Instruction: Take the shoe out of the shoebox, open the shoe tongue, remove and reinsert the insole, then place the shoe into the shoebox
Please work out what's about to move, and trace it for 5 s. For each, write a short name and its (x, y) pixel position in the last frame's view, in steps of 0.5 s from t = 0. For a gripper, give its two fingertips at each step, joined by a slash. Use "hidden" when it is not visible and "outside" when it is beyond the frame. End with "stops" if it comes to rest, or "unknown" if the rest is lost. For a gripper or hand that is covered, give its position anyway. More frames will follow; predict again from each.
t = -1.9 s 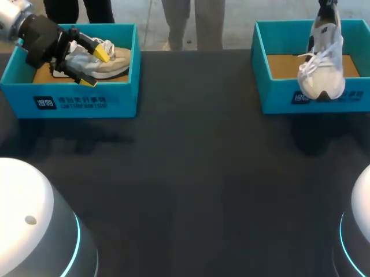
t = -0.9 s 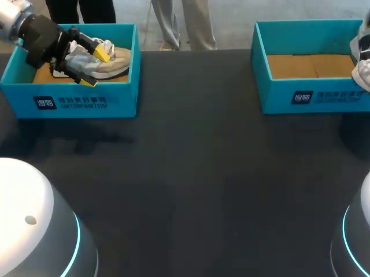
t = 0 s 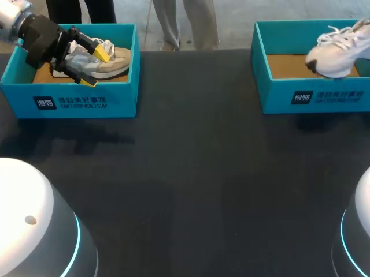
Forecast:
white sneaker with black toe tip: (353, 47) (348, 45) (343, 43) (338, 42) (334, 43) (333, 47) (331, 50) (328, 51) (324, 58) (322, 60) (321, 62)
robot's right gripper: outside outside outside outside outside outside outside outside outside (369, 62)/outside (369, 65)/outside

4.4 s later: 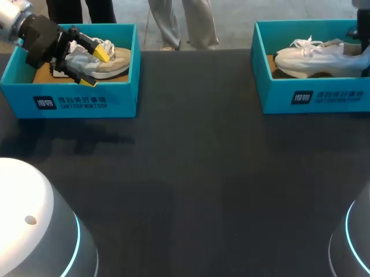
white sneaker with black toe tip: (323, 59) (321, 62) (321, 62) (321, 60) (324, 56) (326, 59) (326, 64) (326, 70) (324, 75) (323, 80) (322, 80)
robot's right gripper: outside (369, 64)/outside (368, 65)/outside (369, 63)/outside outside outside outside outside outside outside (367, 81)/outside

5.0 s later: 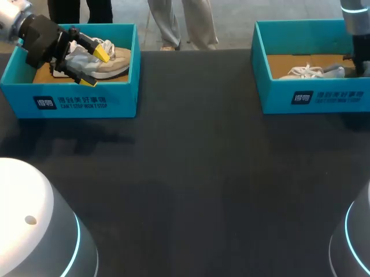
robot's left gripper: (107, 62)/(96, 83) (107, 62)/(96, 83) (107, 62)/(96, 83) (107, 62)/(96, 83) (107, 62)/(96, 83) (106, 59)/(95, 80) (93, 47)/(78, 65) (76, 37)/(55, 50) (71, 35)/(46, 41) (71, 35)/(45, 38) (67, 34)/(40, 36)
robot's right gripper: (367, 81)/outside (357, 69)/outside (345, 58)/outside (334, 65)/(365, 58) (334, 72)/(359, 59) (331, 75)/(352, 59) (317, 86)/(333, 66) (314, 94)/(326, 72) stops

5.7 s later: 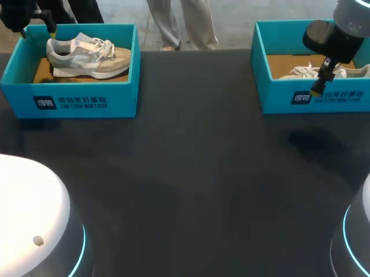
beige and white sneaker: (88, 58) (88, 58) (88, 58) (88, 58) (88, 58) (88, 58) (86, 57) (81, 44) (75, 28) (70, 19) (66, 15)
robot's left gripper: (52, 37)/(26, 37) (57, 40)/(32, 39) (56, 41)/(37, 40) (53, 46)/(41, 45) (56, 53)/(41, 51) (57, 57)/(43, 56) (52, 58)/(46, 57) (47, 51)/(43, 50) (37, 31)/(33, 30) (28, 16)/(23, 15) (24, 15)/(19, 15)

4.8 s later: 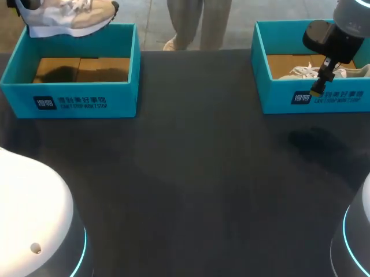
beige and white sneaker: (66, 14) (66, 17) (69, 19) (71, 21) (81, 33) (94, 49) (109, 67) (129, 91) (151, 115) (168, 138) (179, 156)
robot's left gripper: (24, 14)/(19, 14) (23, 15)/(19, 15) (25, 18)/(20, 18) (25, 24)/(20, 24) (28, 31)/(22, 31) (41, 49)/(36, 49) (54, 69)/(48, 69) (71, 90)/(65, 90) (92, 110)/(86, 109) (112, 132)/(106, 131) (121, 145)/(115, 144)

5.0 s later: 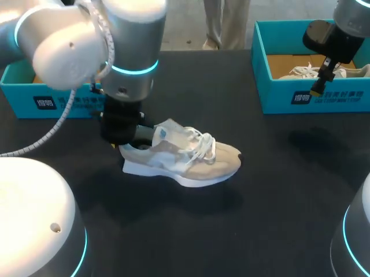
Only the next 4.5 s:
beige and white sneaker: (179, 156) (180, 181) (181, 184) (183, 186) stops
robot's left gripper: (121, 145)/(115, 144) (126, 166)/(121, 165) (132, 174)/(127, 172) (144, 176)/(122, 171) (146, 159)/(113, 157) (126, 152)/(92, 155) (124, 152)/(91, 162) (111, 143)/(83, 163) (100, 143)/(80, 170) (93, 152)/(82, 181)

